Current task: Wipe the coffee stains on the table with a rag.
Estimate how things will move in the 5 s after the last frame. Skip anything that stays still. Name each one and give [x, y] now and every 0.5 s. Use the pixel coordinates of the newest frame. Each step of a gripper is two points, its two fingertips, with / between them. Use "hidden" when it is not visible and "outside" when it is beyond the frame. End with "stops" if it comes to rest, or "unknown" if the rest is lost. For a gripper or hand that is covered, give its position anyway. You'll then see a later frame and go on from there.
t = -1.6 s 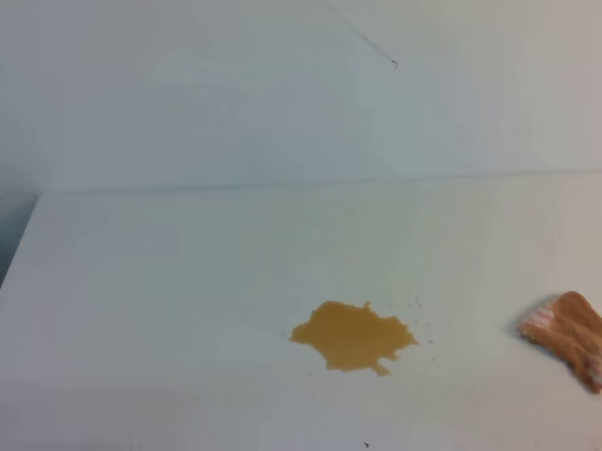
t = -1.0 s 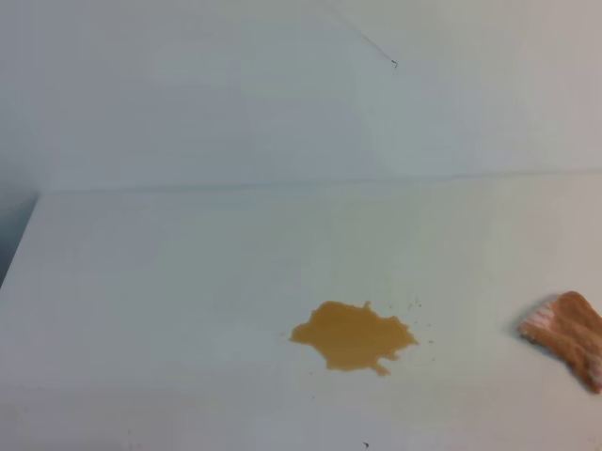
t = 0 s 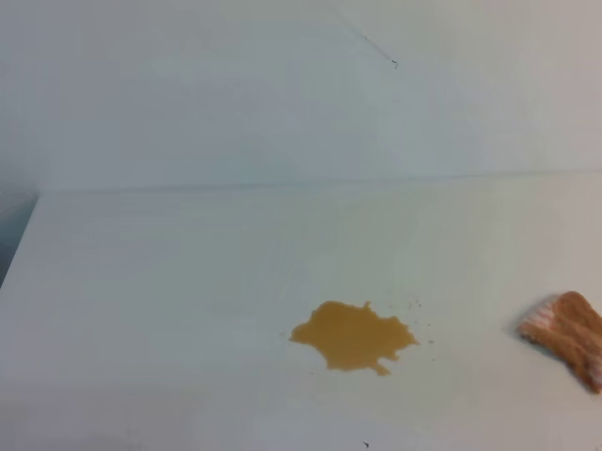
brown and pink rag: [571, 338] [571, 338] [571, 338] [571, 338] [570, 338] [556, 330] [521, 309] [415, 312] [303, 334] [311, 340] [350, 341]
robot's right gripper: outside outside outside outside [595, 259]/outside [566, 307]/outside [543, 282]/[548, 280] [424, 256]/[429, 254] [313, 302]/[318, 299] [356, 309]/[361, 307] [412, 319]/[417, 317]

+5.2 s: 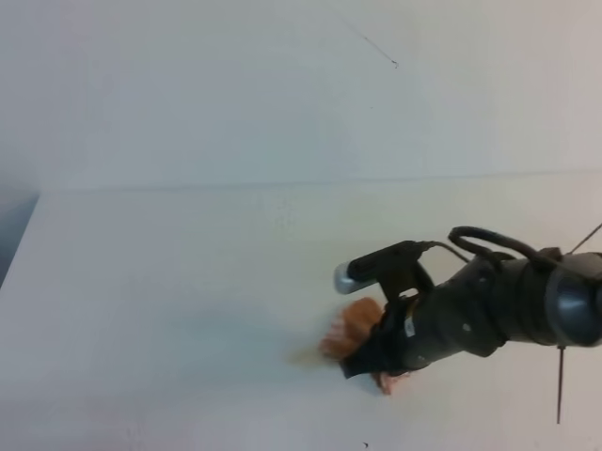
brown and pink rag: [366, 342] [386, 296] [406, 250] [438, 263] [470, 313] [476, 335] stops
robot's right gripper: [375, 335]/[378, 335] [318, 328]/[319, 328] [392, 265]/[397, 264] [463, 209]/[468, 208] [463, 281]/[474, 281] [476, 248]/[523, 241] outside outside outside outside outside

